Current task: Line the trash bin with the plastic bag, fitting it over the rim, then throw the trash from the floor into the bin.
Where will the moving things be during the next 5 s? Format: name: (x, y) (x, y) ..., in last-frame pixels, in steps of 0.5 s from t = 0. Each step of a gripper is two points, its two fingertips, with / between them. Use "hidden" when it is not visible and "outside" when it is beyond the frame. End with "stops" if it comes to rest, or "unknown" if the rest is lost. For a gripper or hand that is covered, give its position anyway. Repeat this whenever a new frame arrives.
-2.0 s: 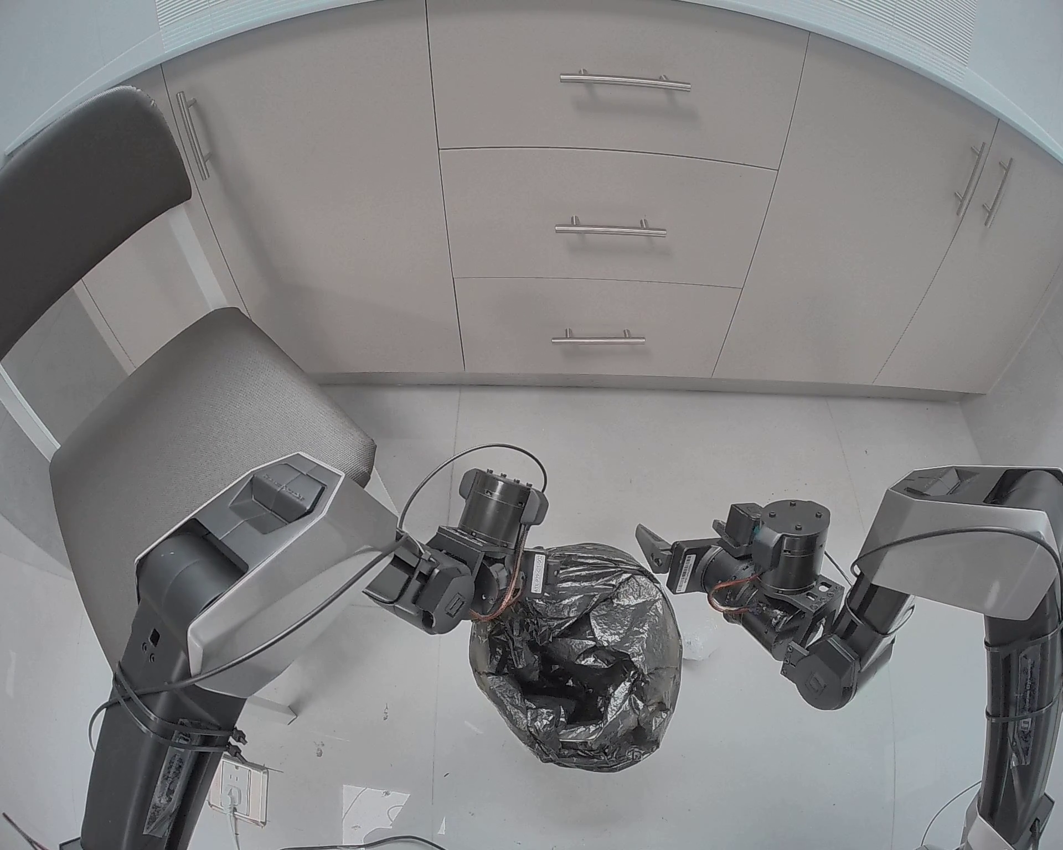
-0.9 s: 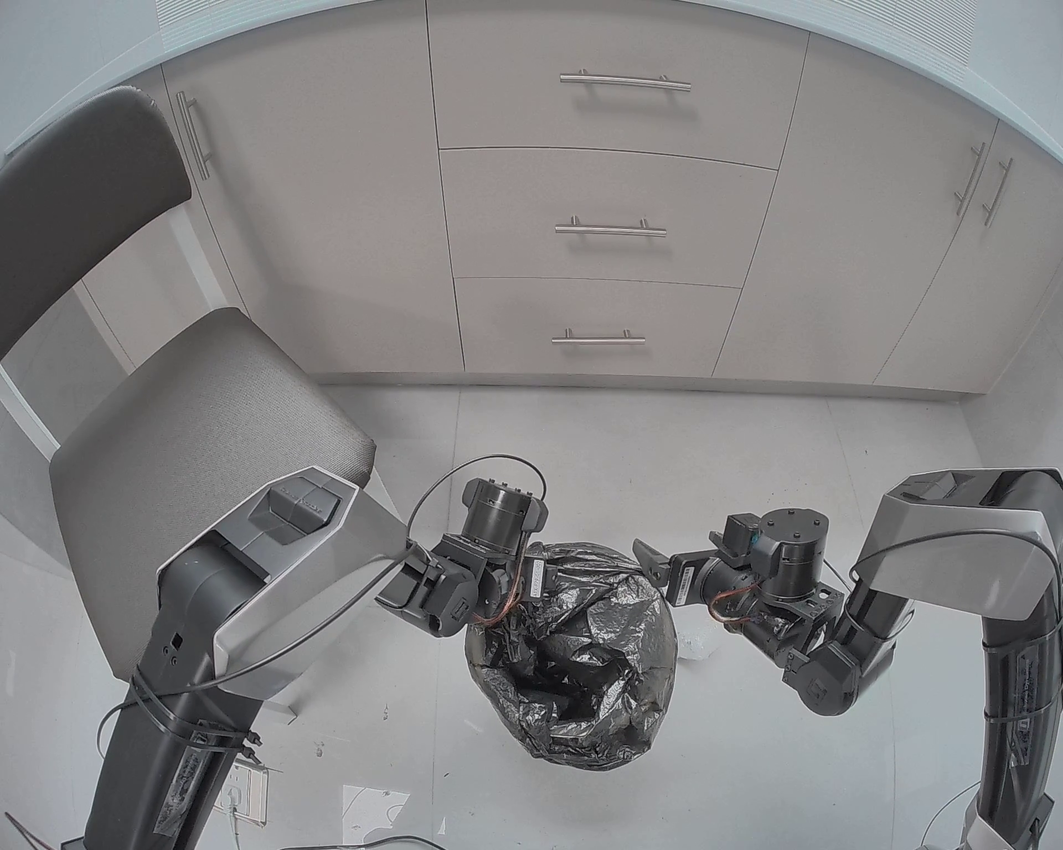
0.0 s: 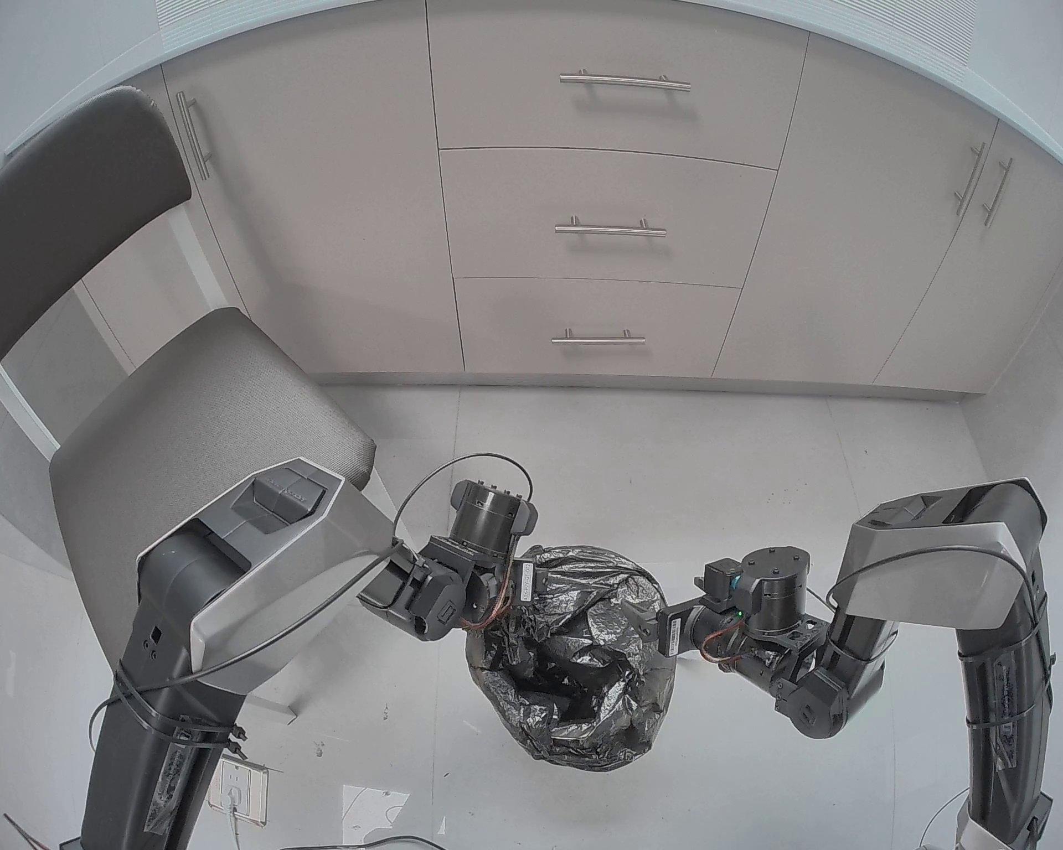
robot's left gripper: (461, 565)/(537, 571) (463, 583)/(539, 590) (467, 596)/(541, 606) (465, 601)/(542, 611) (428, 625)/(516, 632) (270, 543)/(363, 531) (66, 583)/(140, 563) outside/(55, 672) outside/(61, 711) (26, 712)/(97, 736) (27, 715)/(92, 733)
robot's right gripper: (628, 602)/(698, 581) (625, 616)/(694, 594) (625, 616)/(694, 594) (626, 614)/(694, 592) (626, 612)/(694, 590) (639, 592)/(708, 573) (649, 576)/(717, 560) (650, 573)/(718, 558) (656, 560)/(725, 547) (640, 497)/(713, 483) (635, 415)/(705, 410)

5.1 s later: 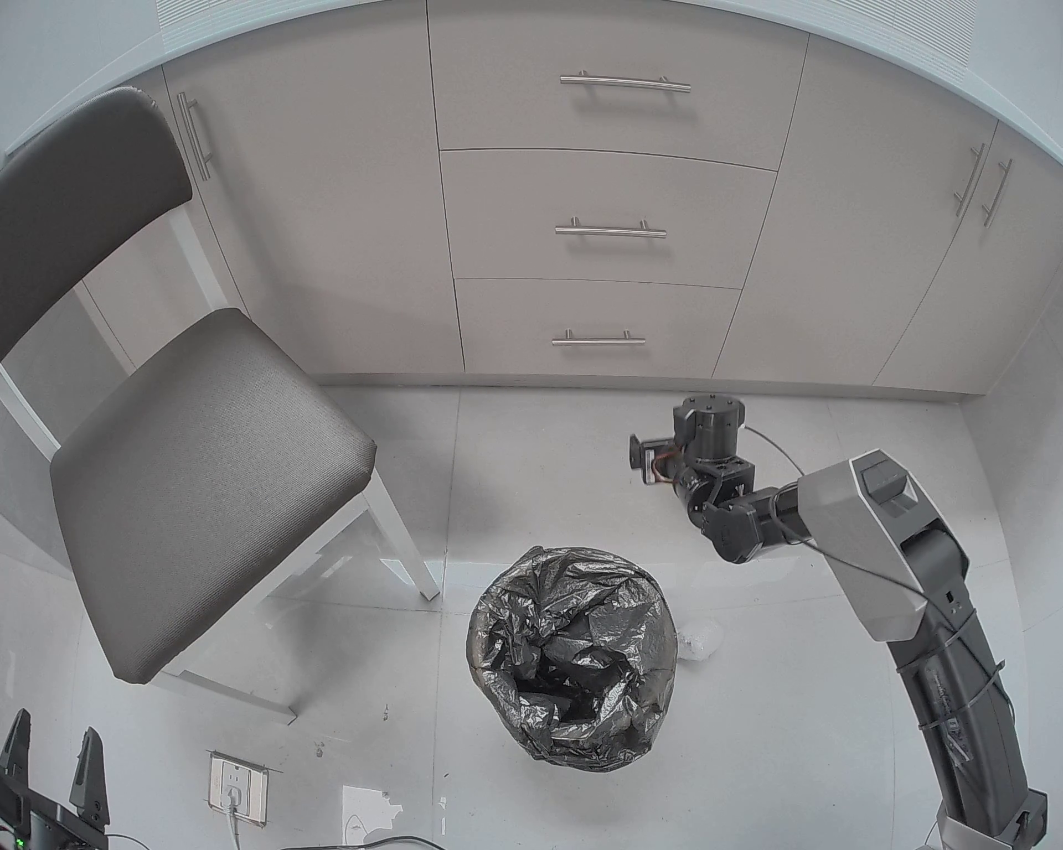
crumpled white trash: (696, 641) (696, 641) (696, 641) (696, 641) hidden hidden hidden hidden (728, 696) (730, 648) (716, 566)
robot's right gripper: (641, 441)/(708, 433) (681, 625)/(735, 601) (684, 638)/(738, 616) (681, 637)/(736, 618) (675, 640)/(729, 619) (678, 641)/(732, 619) (690, 650)/(720, 636) (700, 645)/(708, 641) (724, 677)/(732, 673) (732, 638)/(741, 634) (726, 538)/(737, 534)

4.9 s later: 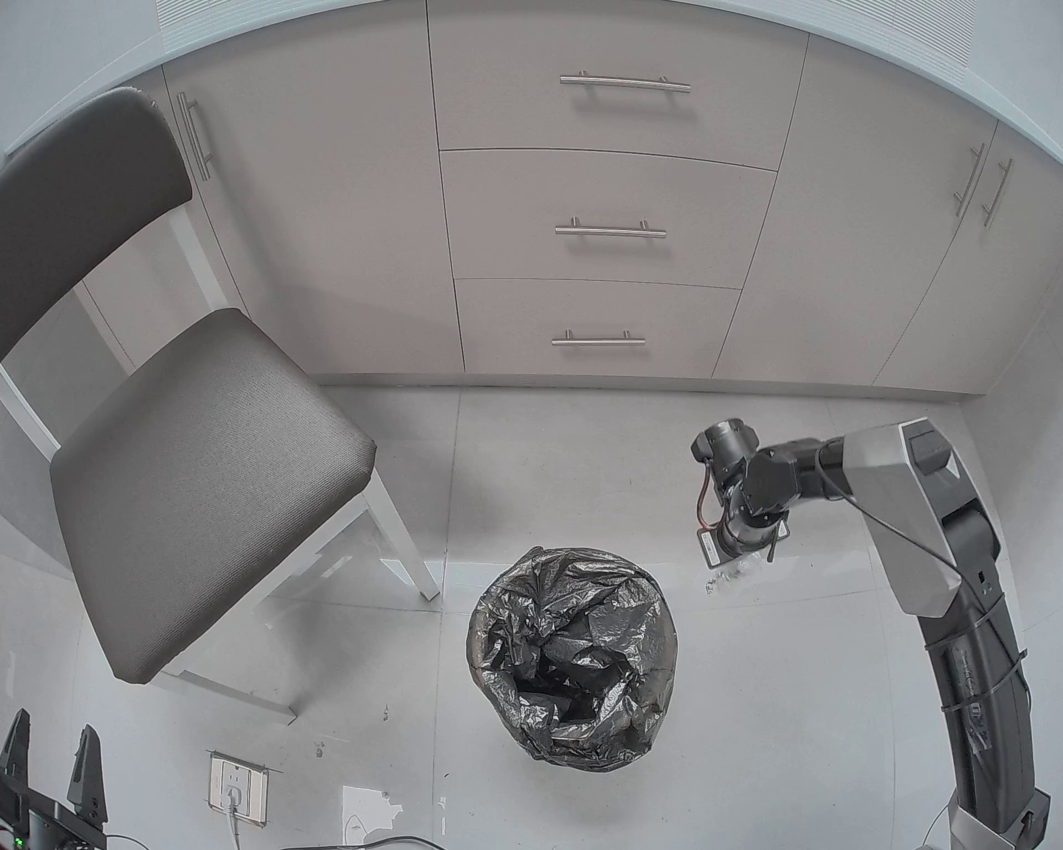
crumpled white trash: (733, 566) (649, 564) (591, 623) (574, 651) (578, 658) (581, 660) (582, 660) (583, 661) hidden hidden hidden
robot's right gripper: (733, 551)/(743, 547) (643, 531)/(655, 523) (572, 590)/(583, 581) (564, 619)/(574, 611) (553, 639)/(591, 607) (534, 643)/(600, 590) (560, 626)/(574, 615) (572, 630)/(575, 628) (575, 640)/(577, 638) stops

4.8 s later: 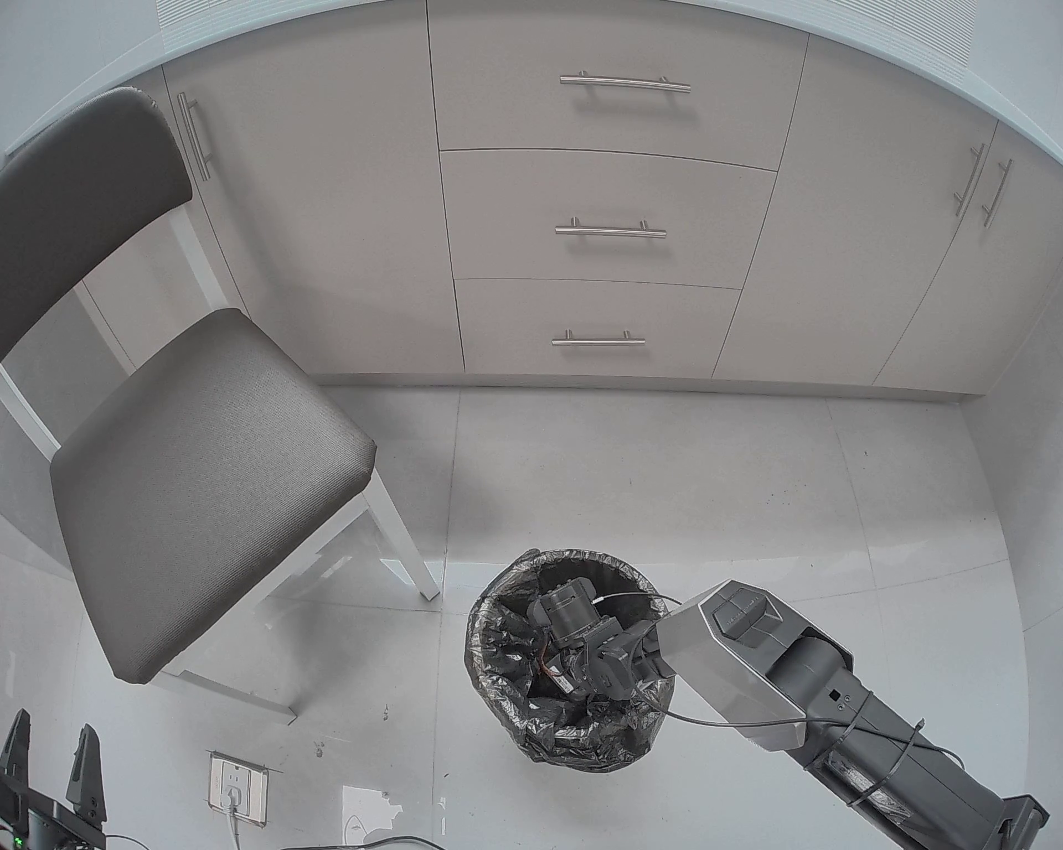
robot's left gripper: (26, 715)/(87, 729) (26, 715)/(87, 729) (26, 715)/(88, 729) (33, 716)/(99, 737) (49, 716)/(125, 755) stops
robot's right gripper: (580, 647)/(582, 645) (581, 631)/(583, 629) (596, 566)/(599, 563) (665, 421)/(668, 418) (980, 305)/(983, 303) outside outside outside outside outside (1024, 703)/(1026, 701)

